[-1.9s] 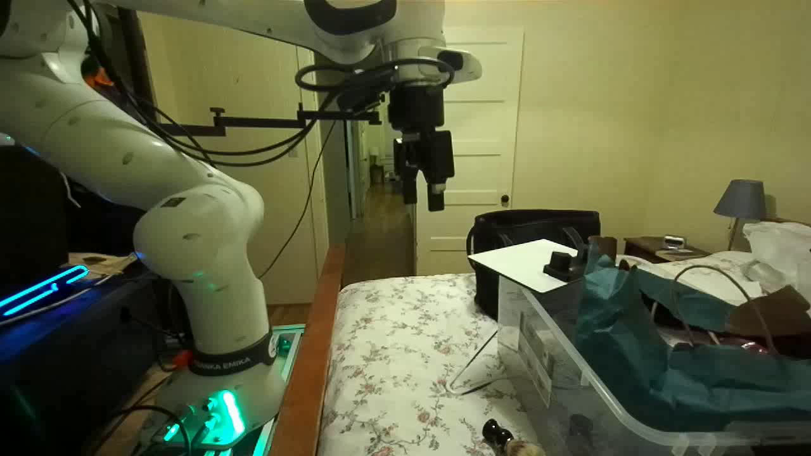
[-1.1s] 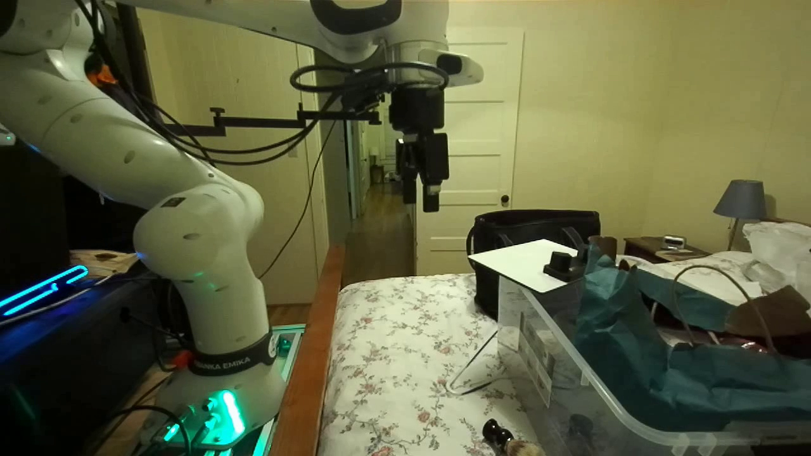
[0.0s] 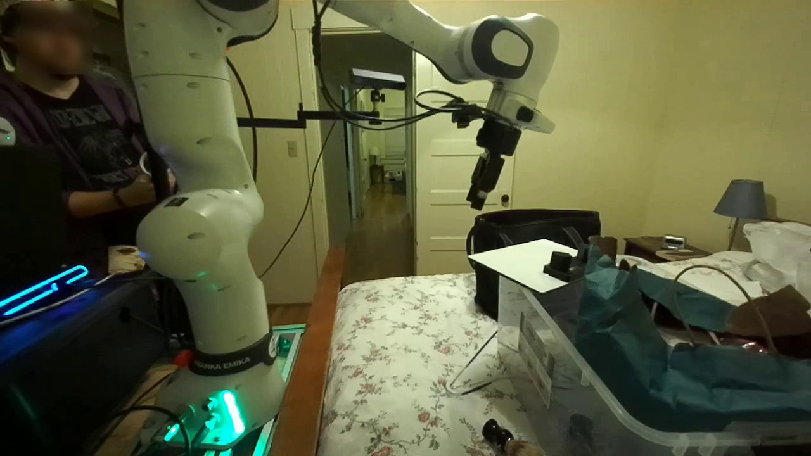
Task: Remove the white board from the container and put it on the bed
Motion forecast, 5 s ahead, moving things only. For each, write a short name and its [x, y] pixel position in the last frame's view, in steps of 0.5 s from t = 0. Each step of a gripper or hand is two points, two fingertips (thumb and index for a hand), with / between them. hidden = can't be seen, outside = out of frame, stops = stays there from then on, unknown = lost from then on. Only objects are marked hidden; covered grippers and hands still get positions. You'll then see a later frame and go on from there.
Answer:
white board with black handle: [535, 263] [535, 263] [535, 263] [535, 263] [535, 263] [535, 263] [535, 263] [535, 263] [533, 263] [529, 261] [519, 234]
operator's hand: [162, 175]/[171, 182] [124, 169]/[143, 181] [122, 185]/[137, 196] [124, 196]/[137, 205] [128, 196]/[142, 205] [130, 198]/[144, 206] [134, 198]/[149, 207] [138, 199]/[153, 208] [137, 195]/[152, 206] [130, 182]/[145, 193] [100, 154]/[122, 164]
gripper: [477, 209]/[473, 203] [512, 234]/[504, 224] [515, 235]/[508, 224] [539, 249]/[532, 235] [551, 261]/[545, 246] [565, 266]/[558, 255] [565, 269]/[557, 258] [564, 272]/[559, 264] [561, 270]/[558, 265] [557, 268]/[554, 264] [544, 240]/[543, 236]

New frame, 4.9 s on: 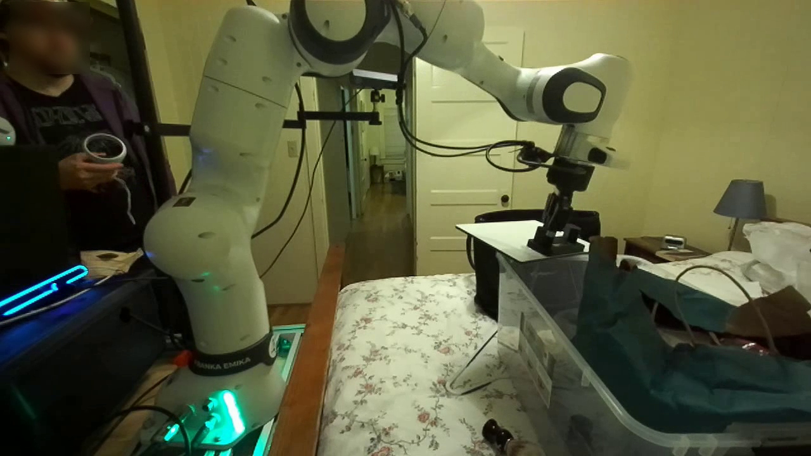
white board with black handle: [522, 238] [494, 206] [456, 205] [437, 205] [426, 212] [411, 224] [406, 237] [408, 250] [406, 258] [407, 270] [402, 270]
operator's hand: [101, 155]/[123, 165] [93, 152]/[116, 157] [124, 146]/[138, 153] [120, 189]/[133, 198] [118, 202]/[132, 211] [130, 207]/[143, 216] [128, 207]/[141, 218] [117, 204]/[132, 216] [136, 217]/[150, 226] stops
gripper: [546, 246]/[544, 242] [521, 213]/[517, 208] [485, 211]/[479, 207] [459, 210]/[452, 205] [457, 215]/[450, 211] [437, 226]/[430, 222] [431, 244]/[424, 241] [436, 255]/[431, 252] [435, 259]/[429, 256] [432, 274]/[426, 270] [428, 273]/[422, 269]

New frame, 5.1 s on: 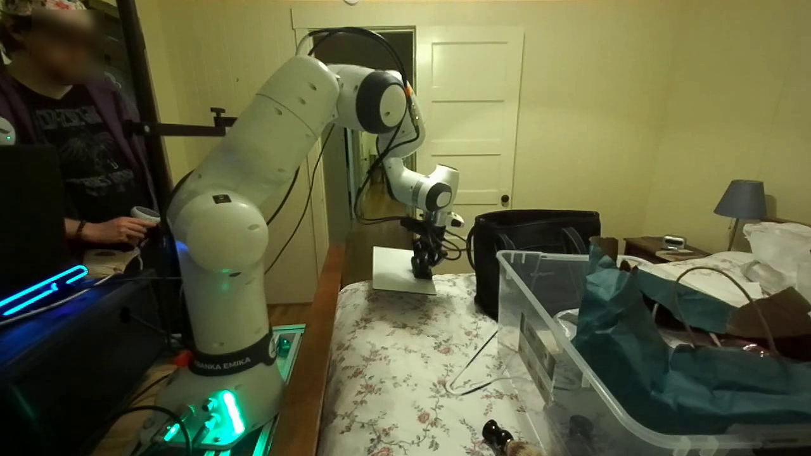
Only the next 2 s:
white board with black handle: [402, 270] [402, 294] stops
operator's hand: [141, 218]/[155, 225] [136, 205]/[150, 213] [89, 190]/[100, 199] [61, 194]/[67, 206] outside
gripper: [427, 273]/[421, 269] [430, 275]/[419, 269] [451, 249]/[431, 238] [452, 229]/[433, 216] [445, 229]/[429, 217]

